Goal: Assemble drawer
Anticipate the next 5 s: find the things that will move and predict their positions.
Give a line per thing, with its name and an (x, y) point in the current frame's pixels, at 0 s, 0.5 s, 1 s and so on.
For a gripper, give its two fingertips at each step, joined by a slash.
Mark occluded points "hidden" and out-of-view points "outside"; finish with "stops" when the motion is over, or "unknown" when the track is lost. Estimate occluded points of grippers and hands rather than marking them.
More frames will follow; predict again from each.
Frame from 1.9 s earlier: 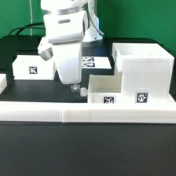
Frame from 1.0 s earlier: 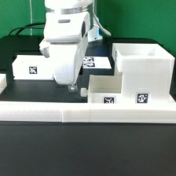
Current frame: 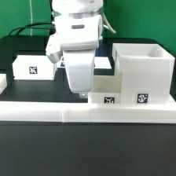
white drawer with knob: (109, 91) (124, 91) (131, 91) stops
gripper: (85, 95)/(85, 78) (104, 96)/(100, 79) (110, 99)/(105, 81) (94, 95)/(89, 77) (70, 75)/(69, 62) (63, 67)/(65, 58) (44, 62)/(59, 54) (38, 57)/(59, 52) (39, 58)/(64, 55) (43, 63)/(67, 62) (43, 70)/(66, 68)

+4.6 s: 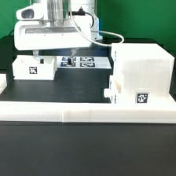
white drawer with knob: (35, 67) (35, 67) (36, 67) (36, 67) (44, 65) (53, 62) (56, 64) (67, 65) (74, 65) (81, 66) (87, 71)
gripper: (43, 65)/(67, 64) (43, 70)/(66, 68) (46, 69)/(62, 68) (53, 69)/(55, 69) (55, 68)/(57, 68) (69, 61)/(70, 61) (68, 64)/(70, 64) (71, 63)/(71, 62) (71, 62)/(71, 62) (72, 63)/(73, 63) (74, 68)/(74, 67)

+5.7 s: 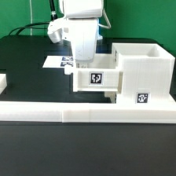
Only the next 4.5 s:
white drawer with knob: (94, 73) (95, 73) (98, 74) (102, 74) (107, 75) (112, 75) (111, 75) (111, 75) (111, 75) (115, 75)
gripper: (82, 69)/(82, 68) (84, 70)/(84, 69) (87, 71)/(87, 70) (87, 71)/(87, 70) (97, 72)/(97, 72) (98, 73)/(98, 72) (97, 66)/(94, 57) (74, 49)/(72, 42) (62, 61)/(61, 52) (74, 73)/(74, 62)

